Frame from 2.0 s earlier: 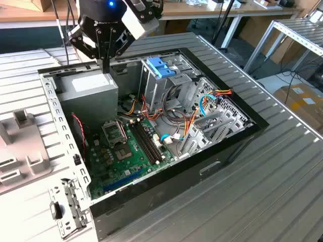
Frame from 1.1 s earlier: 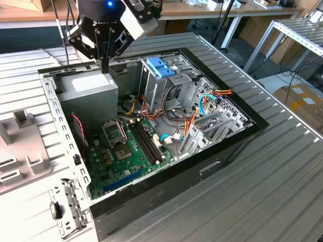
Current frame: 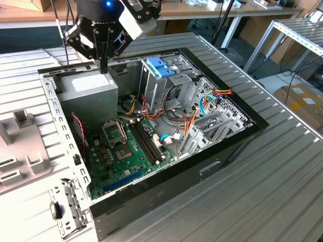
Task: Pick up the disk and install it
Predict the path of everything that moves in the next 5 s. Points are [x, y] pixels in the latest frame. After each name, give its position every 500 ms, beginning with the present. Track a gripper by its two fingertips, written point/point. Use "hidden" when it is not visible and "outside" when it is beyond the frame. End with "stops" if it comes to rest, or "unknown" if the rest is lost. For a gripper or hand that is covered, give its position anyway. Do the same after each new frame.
gripper: [107, 74]/[107, 74] [107, 74]/[107, 74] [106, 74]/[106, 74] [105, 75]/[105, 75] [104, 75]/[104, 75] [103, 75]/[103, 75] [102, 75]/[102, 75] [102, 75]/[102, 75] [101, 75]/[101, 75] stops

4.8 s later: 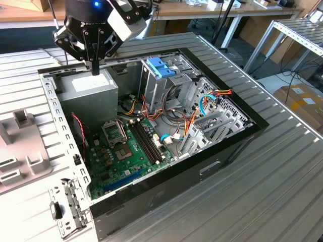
gripper: [99, 76]/[99, 76] [99, 76]/[98, 76] [98, 76]/[97, 76] [97, 76]/[96, 76] [96, 77]/[96, 77] [95, 77]/[95, 77] [94, 77]/[94, 77] [93, 77]/[93, 77] [92, 78]/[92, 78] [91, 78]/[91, 78] [89, 78]/[89, 78]

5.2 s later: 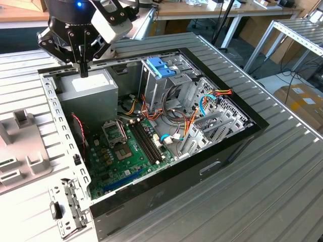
gripper: [89, 78]/[88, 78] [87, 79]/[87, 79] [86, 79]/[85, 79] [84, 79]/[84, 79] [83, 80]/[83, 80] [82, 80]/[82, 80] [81, 80]/[81, 80] [80, 80]/[79, 80] [78, 81]/[78, 81] [76, 81]/[76, 81] [74, 82]/[73, 82]

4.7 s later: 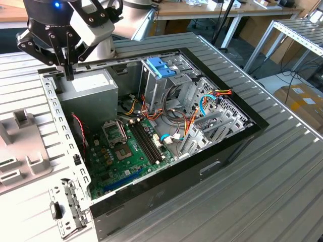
gripper: [75, 81]/[75, 82] [73, 82]/[72, 82] [71, 82]/[71, 82] [69, 83]/[69, 83] [68, 83]/[67, 83] [66, 84]/[66, 84] [64, 84]/[64, 84] [62, 84]/[62, 85] [60, 85]/[60, 85] [58, 85]/[58, 85] [56, 86]/[56, 86]

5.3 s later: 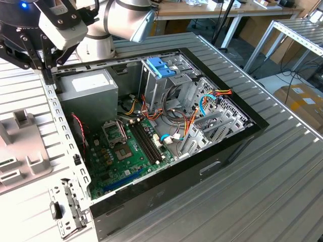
gripper: [55, 86]/[55, 86] [52, 87]/[52, 87] [50, 87]/[50, 87] [47, 88]/[47, 88] [45, 89]/[44, 89] [42, 89]/[41, 89] [39, 90]/[39, 90] [37, 90]/[36, 90] [34, 91]/[34, 91] [32, 91]/[32, 91] [30, 92]/[30, 92]

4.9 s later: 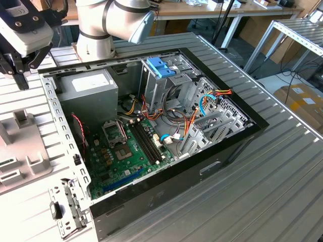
gripper: [31, 92]/[31, 92] [28, 92]/[27, 92] [26, 93]/[25, 93] [23, 93]/[23, 94] [21, 94]/[21, 94] [18, 95]/[18, 95] [16, 95]/[16, 95] [13, 96]/[13, 96] [10, 97]/[10, 97] [8, 97]/[7, 97] [6, 98]/[6, 98]

